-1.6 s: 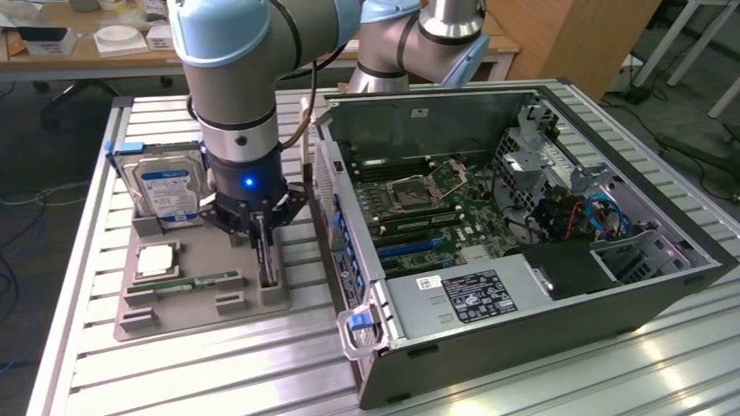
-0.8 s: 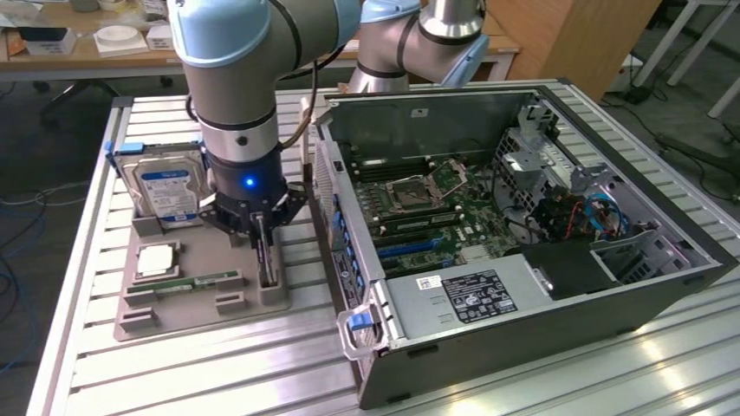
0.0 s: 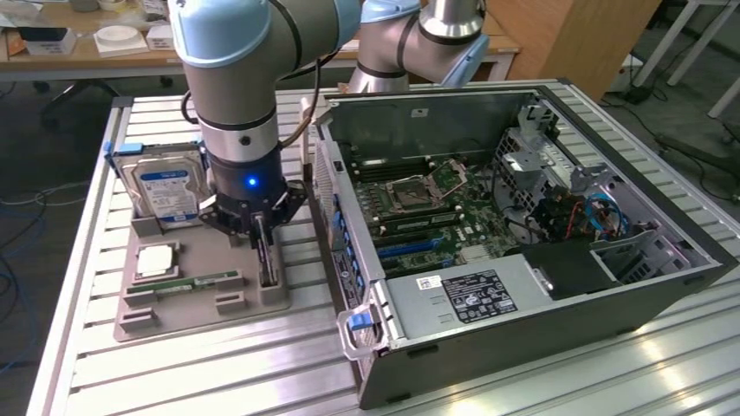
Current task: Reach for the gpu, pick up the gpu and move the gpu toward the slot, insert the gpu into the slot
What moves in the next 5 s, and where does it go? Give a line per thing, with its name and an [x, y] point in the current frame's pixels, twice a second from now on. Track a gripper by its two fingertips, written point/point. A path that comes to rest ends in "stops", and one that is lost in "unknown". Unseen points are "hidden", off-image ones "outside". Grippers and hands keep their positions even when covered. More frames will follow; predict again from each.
graphics card: [264, 239] [264, 239] [264, 239] [263, 238] [263, 237] [262, 236] [262, 236] [261, 229] [259, 220] [257, 210] [255, 202]
gripper: [267, 243]/[255, 246] [267, 243]/[255, 246] [267, 240]/[255, 243] [267, 238]/[254, 241] [267, 238]/[255, 241] [267, 239]/[255, 241] [267, 238]/[255, 240] [266, 232]/[254, 234] [265, 223]/[252, 225] [264, 213]/[250, 215] [262, 204]/[249, 206]

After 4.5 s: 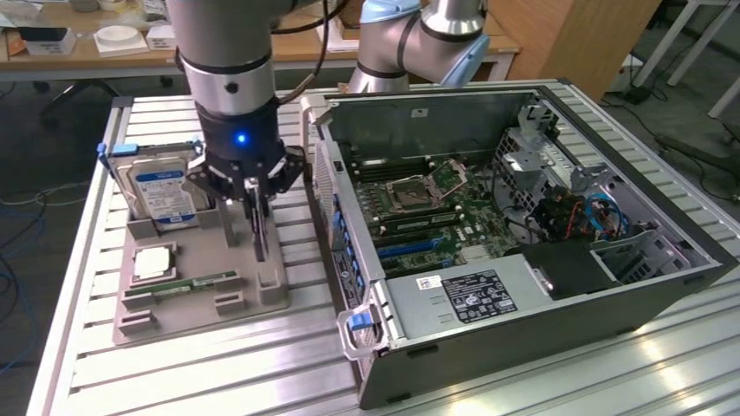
graphics card: [257, 210] [255, 202] [254, 194] [252, 183] [250, 169] [249, 154] [246, 140] [243, 124] [240, 105] [246, 95] [264, 90]
gripper: [264, 213]/[250, 215] [262, 204]/[249, 206] [261, 198]/[248, 200] [260, 189]/[246, 191] [258, 176]/[244, 177] [256, 161]/[241, 163] [254, 146]/[239, 147] [252, 129]/[236, 131] [250, 111]/[233, 112] [250, 98]/[232, 99] [269, 96]/[252, 97]

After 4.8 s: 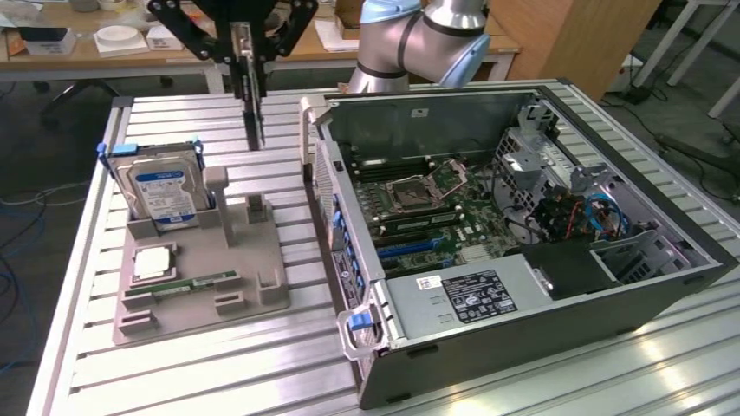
graphics card: [250, 89] [285, 93] [321, 96] [357, 100] [386, 102] [405, 103] [425, 104] [441, 104] [456, 105] [471, 105] [479, 105]
gripper: [260, 97]/[243, 98] [311, 102]/[295, 103] [346, 102]/[330, 103] [366, 102]/[351, 103] [385, 103]/[371, 104] [404, 103]/[390, 104] [422, 103]/[409, 104] [440, 103]/[427, 104] [457, 103]/[444, 104] [474, 103]/[461, 104] [490, 102]/[478, 103]

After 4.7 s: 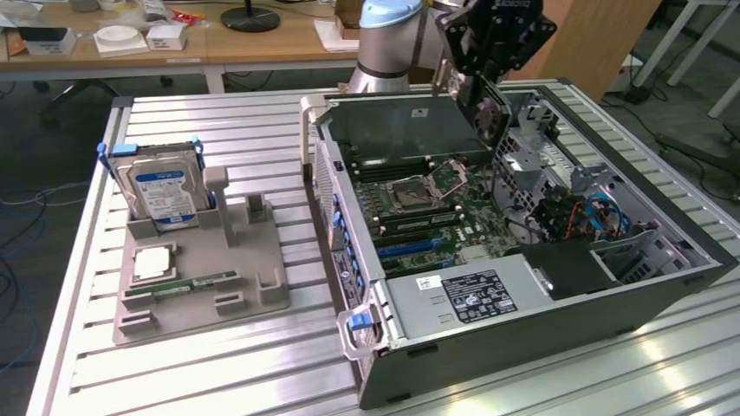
graphics card: [476, 105] [481, 105] [486, 105] [491, 105] [495, 105] [495, 105] [495, 104] stops
gripper: [480, 103]/[468, 104] [496, 102]/[484, 103] stops

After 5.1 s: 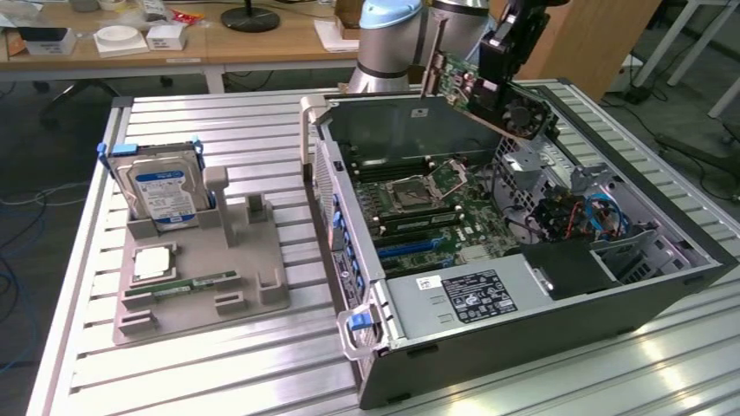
graphics card: [491, 99] [489, 100] [487, 101] [484, 102] [481, 106] [478, 110] [475, 115] [471, 120] [469, 126] [467, 131] [466, 135]
gripper: [492, 102]/[486, 107] [491, 102]/[486, 108] [489, 104]/[486, 110] [487, 106]/[485, 113] [485, 111]/[483, 118] [482, 116]/[482, 123] [479, 120]/[480, 128] [477, 124]/[479, 132] [474, 129]/[477, 137] [472, 134]/[476, 142] [470, 137]/[475, 146]

